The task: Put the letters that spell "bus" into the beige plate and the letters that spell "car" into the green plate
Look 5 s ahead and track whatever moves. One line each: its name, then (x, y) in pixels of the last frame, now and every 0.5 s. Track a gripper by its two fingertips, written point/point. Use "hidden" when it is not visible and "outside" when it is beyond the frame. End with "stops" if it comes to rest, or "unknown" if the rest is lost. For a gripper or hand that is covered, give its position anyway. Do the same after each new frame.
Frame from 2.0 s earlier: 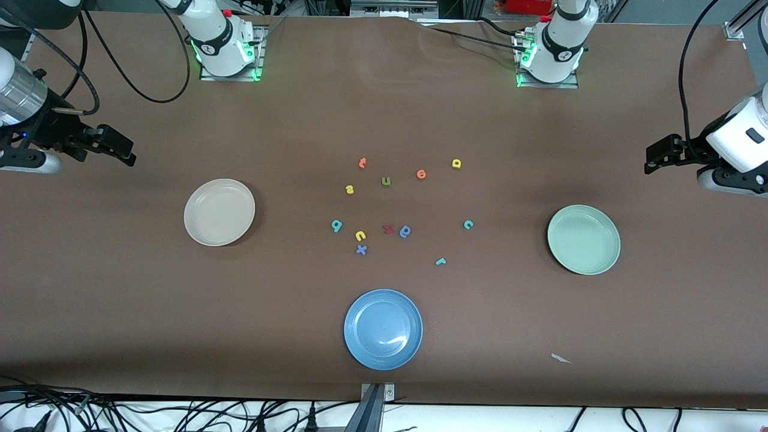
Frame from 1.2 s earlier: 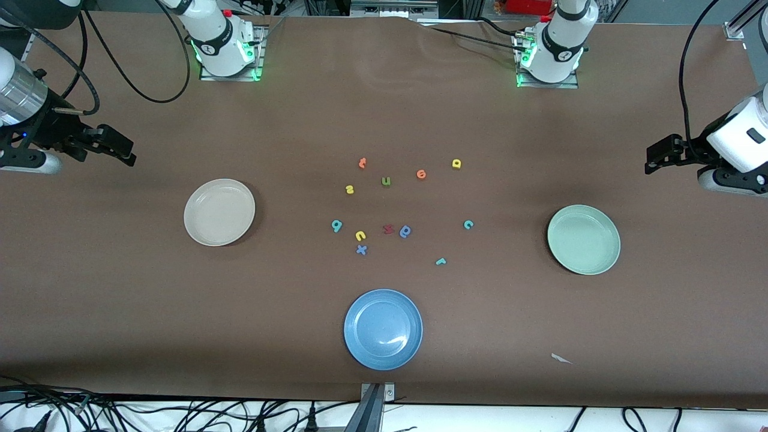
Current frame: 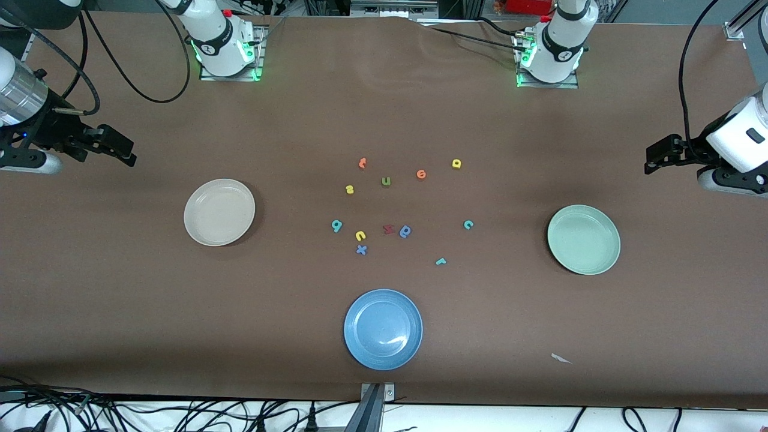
robot's left gripper: (647, 169)/(696, 175) (647, 170)/(696, 177) (648, 171)/(696, 177) (645, 173)/(693, 179) (612, 192)/(656, 200) (536, 220)/(574, 229) (482, 230)/(515, 238) (457, 227)/(488, 233) (455, 219)/(483, 225) (457, 218)/(479, 223) (455, 216)/(474, 221)
robot's right gripper: (88, 158)/(132, 162) (90, 160)/(134, 164) (92, 161)/(136, 165) (138, 179)/(180, 180) (221, 206)/(257, 213) (300, 215)/(324, 227) (320, 220)/(340, 231) (324, 221)/(342, 232) (330, 223)/(344, 231) (324, 225)/(333, 229) (252, 224)/(262, 227)

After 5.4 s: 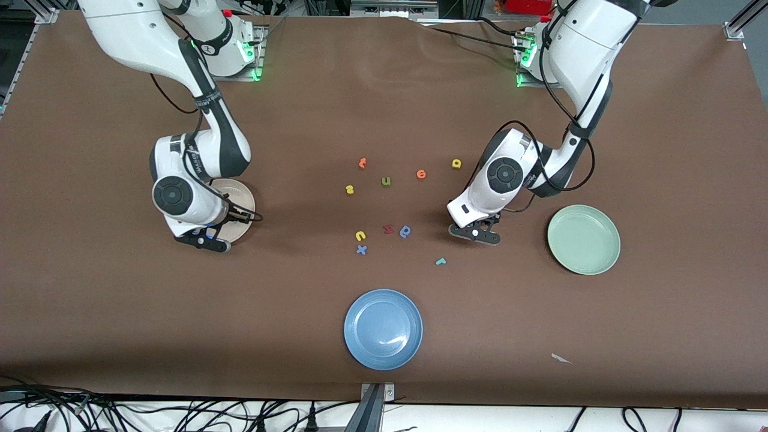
yellow letter s: (349, 188) (349, 188) (349, 188) (349, 188) (349, 188) (349, 188) (349, 188) hidden hidden hidden (211, 200)
robot's left gripper: (457, 218)/(474, 222) (458, 221)/(474, 225) (461, 223)/(473, 226) (463, 224)/(472, 226) (480, 232)/(489, 233) (539, 236)/(549, 238) (573, 237)/(584, 239) (551, 230)/(581, 238) (484, 202)/(515, 208) (457, 172)/(486, 181) (446, 159)/(473, 169)
robot's right gripper: (229, 215)/(238, 218) (225, 209)/(250, 217) (282, 200)/(312, 208) (330, 193)/(358, 195) (335, 193)/(354, 194) (340, 189)/(358, 190) (345, 191)/(352, 191) (289, 201)/(297, 201) (213, 200)/(221, 200) (206, 202)/(231, 201) (260, 219)/(294, 213)

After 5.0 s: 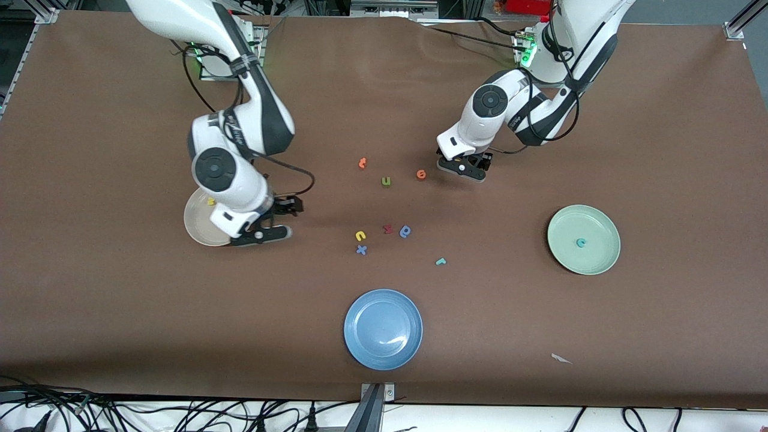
yellow letter u: (360, 235) hidden hidden hidden hidden hidden hidden hidden hidden (221, 218) (221, 218)
robot's left gripper: (446, 160)/(474, 169) (446, 158)/(469, 166) (446, 156)/(465, 163) (449, 158)/(463, 163) (451, 160)/(460, 163) (451, 161)/(460, 163) (479, 191)/(488, 194) (547, 219)/(557, 222) (575, 232)/(588, 234) (528, 243)/(563, 248) (460, 253)/(492, 251)
robot's right gripper: (259, 219)/(293, 213) (324, 240)/(353, 230) (345, 240)/(365, 232) (347, 243)/(366, 235) (353, 242)/(367, 236) (353, 240)/(361, 237) (283, 237)/(291, 233) (215, 225)/(223, 221) (207, 225)/(228, 215) (177, 213)/(213, 202) (177, 191)/(217, 186)

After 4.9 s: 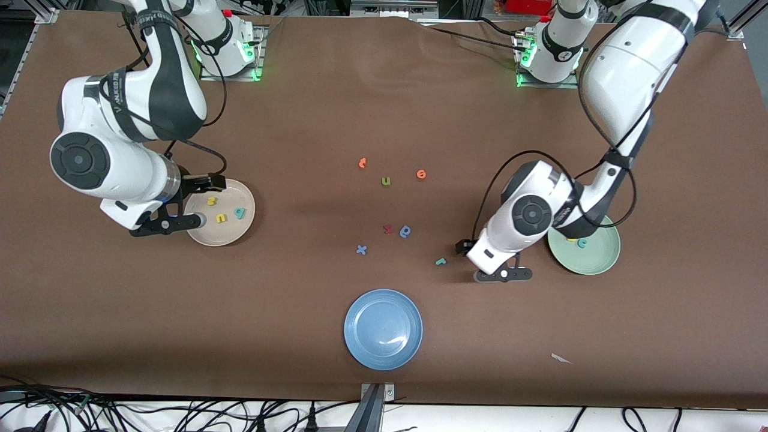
teal letter r: (440, 260) hidden hidden hidden hidden hidden hidden hidden hidden hidden (559, 224)
robot's left gripper: (467, 251)/(500, 250) (435, 262)/(466, 254) (433, 267)/(461, 257) (431, 264)/(454, 255) (434, 264)/(451, 257) (436, 263)/(448, 258) (437, 262)/(446, 259) (459, 264)/(469, 260) (531, 262)/(542, 261) (558, 238)/(568, 238) (577, 229)/(598, 231)
robot's right gripper: (178, 194)/(217, 188) (130, 187)/(172, 186) (79, 144)/(125, 144) (84, 151)/(130, 151) (87, 157)/(132, 158) (88, 157)/(133, 158) (91, 160)/(136, 160) (94, 162)/(139, 161) (100, 162)/(145, 161) (101, 162)/(146, 161) (110, 163)/(155, 160)

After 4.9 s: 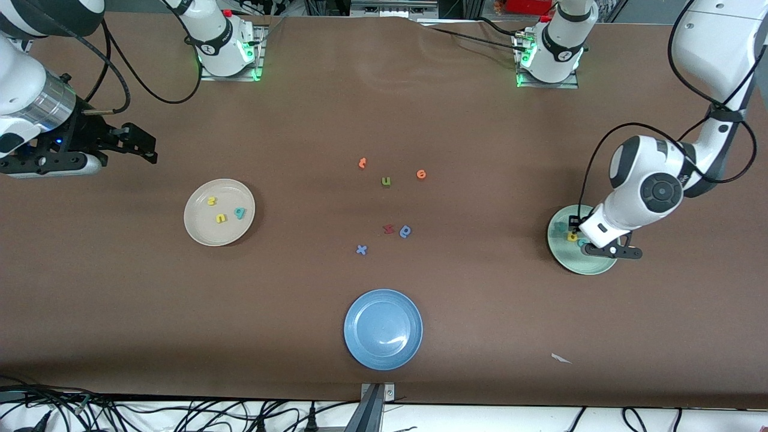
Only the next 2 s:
robot's left gripper: (574, 230)/(590, 231) (586, 225)/(624, 227) (617, 214)/(657, 216) (640, 178)/(688, 181) (645, 170)/(694, 174)

